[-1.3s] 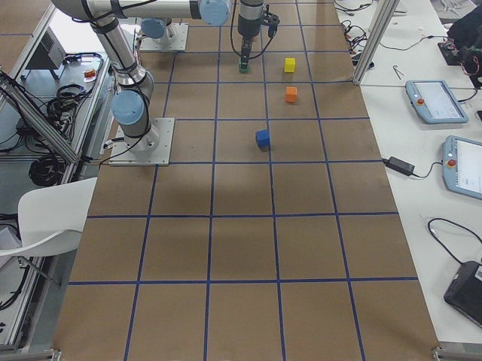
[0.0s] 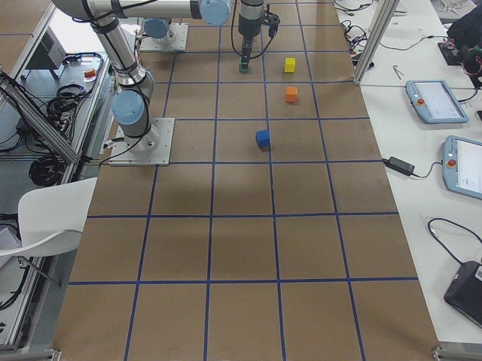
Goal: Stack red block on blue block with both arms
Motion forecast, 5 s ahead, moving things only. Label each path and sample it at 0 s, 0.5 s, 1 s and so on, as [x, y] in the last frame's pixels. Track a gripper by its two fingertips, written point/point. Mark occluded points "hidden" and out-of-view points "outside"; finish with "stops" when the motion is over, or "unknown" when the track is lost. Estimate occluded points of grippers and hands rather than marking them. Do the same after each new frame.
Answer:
red block: hidden hidden hidden hidden hidden hidden [268, 57] [266, 76] stops
robot's left gripper: outside [258, 8]/[257, 17] [253, 23]/[253, 32] [250, 29]/[250, 37] [253, 30]/[252, 36] [268, 32]/[268, 37] [270, 58]/[270, 64] [269, 72]/[268, 78] [274, 53]/[274, 63] [271, 0]/[269, 8] outside
robot's right gripper: [247, 53]/[245, 68] [247, 54]/[245, 69] [247, 55]/[245, 69] [247, 54]/[245, 69] [247, 53]/[245, 68] [248, 54]/[246, 69] [248, 55]/[246, 70] [248, 55]/[246, 70] [248, 55]/[246, 71] [249, 59]/[247, 74] [265, 62]/[264, 78]

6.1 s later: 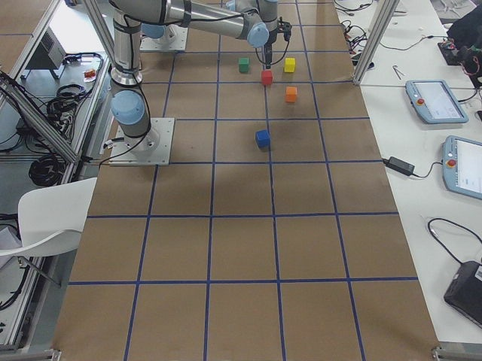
red block: [267, 77] [267, 77] [267, 77] [267, 77] [267, 77] [267, 74] [267, 78] [266, 84] [266, 93] [264, 108] [263, 120]
robot's right gripper: [265, 57]/[267, 70] [268, 64]/[269, 77] [267, 69]/[267, 81] [267, 69]/[267, 81] [266, 69]/[267, 81] [266, 72]/[266, 80] [270, 65]/[270, 73] [272, 73]/[271, 81] [265, 91]/[265, 100] [264, 107]/[266, 116] [261, 121]/[265, 130]

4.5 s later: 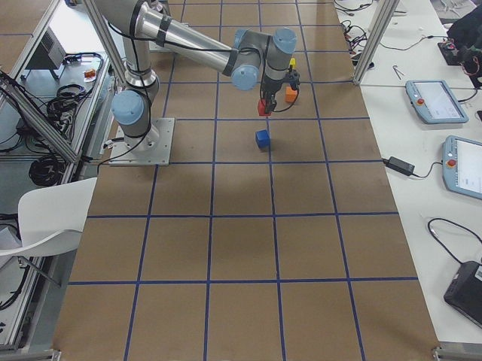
red block: [264, 108] [264, 119] [263, 129] stops
robot's right gripper: [264, 106]/[266, 115] [261, 120]/[265, 129] [263, 125]/[268, 134] [263, 126]/[268, 135] [263, 127]/[267, 136] [262, 126]/[267, 137] [266, 118]/[273, 134] [266, 93]/[270, 110] [261, 65]/[262, 81] [258, 57]/[258, 72] [256, 54]/[256, 69]

